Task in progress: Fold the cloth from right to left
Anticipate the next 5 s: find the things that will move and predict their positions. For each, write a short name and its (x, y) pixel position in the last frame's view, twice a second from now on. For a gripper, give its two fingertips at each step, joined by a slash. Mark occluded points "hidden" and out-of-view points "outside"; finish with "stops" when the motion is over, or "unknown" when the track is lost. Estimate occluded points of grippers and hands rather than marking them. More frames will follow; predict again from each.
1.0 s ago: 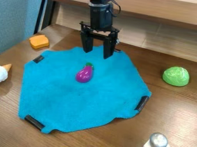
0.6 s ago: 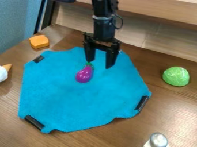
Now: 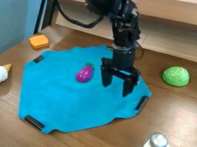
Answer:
blue cloth: (80, 89) (80, 89) (80, 89) (81, 89) (79, 88) (76, 86) (73, 84) (71, 80) (69, 74) (67, 75) (64, 81)
black robot gripper: (107, 86)/(125, 96) (123, 93)/(141, 109) (131, 97)/(150, 111) (135, 99)/(147, 107) (125, 87)/(132, 93) (111, 73)/(117, 77) (98, 59)/(102, 61) (82, 50)/(86, 51) (66, 45)/(70, 46) (56, 47)/(61, 48) (51, 54)/(58, 55)

